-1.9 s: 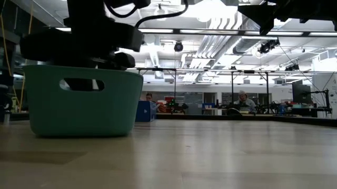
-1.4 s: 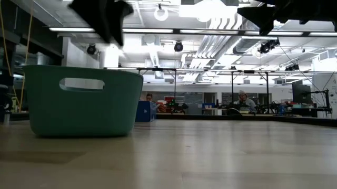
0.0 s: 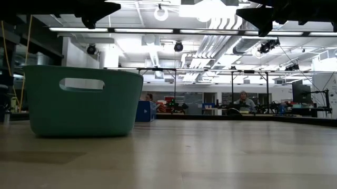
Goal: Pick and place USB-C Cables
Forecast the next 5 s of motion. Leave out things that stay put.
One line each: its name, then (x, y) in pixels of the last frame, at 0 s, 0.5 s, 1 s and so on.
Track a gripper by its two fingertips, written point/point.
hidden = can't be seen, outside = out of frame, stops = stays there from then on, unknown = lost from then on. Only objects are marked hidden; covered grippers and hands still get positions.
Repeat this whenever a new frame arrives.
robot's left gripper: (120, 4)/outside (120, 4)/outside (118, 8)/outside (88, 8)/(87, 6) (87, 31)/(87, 31) (81, 36)/(81, 36) stops
robot's right gripper: outside/(236, 12) outside/(236, 12) outside/(236, 12) outside/(236, 12) outside/(236, 11) (242, 0)/(236, 15) (243, 17)/(241, 26) (261, 23)/(261, 24) (270, 33)/(270, 33) (270, 42)/(270, 42) (269, 43)/(268, 43)

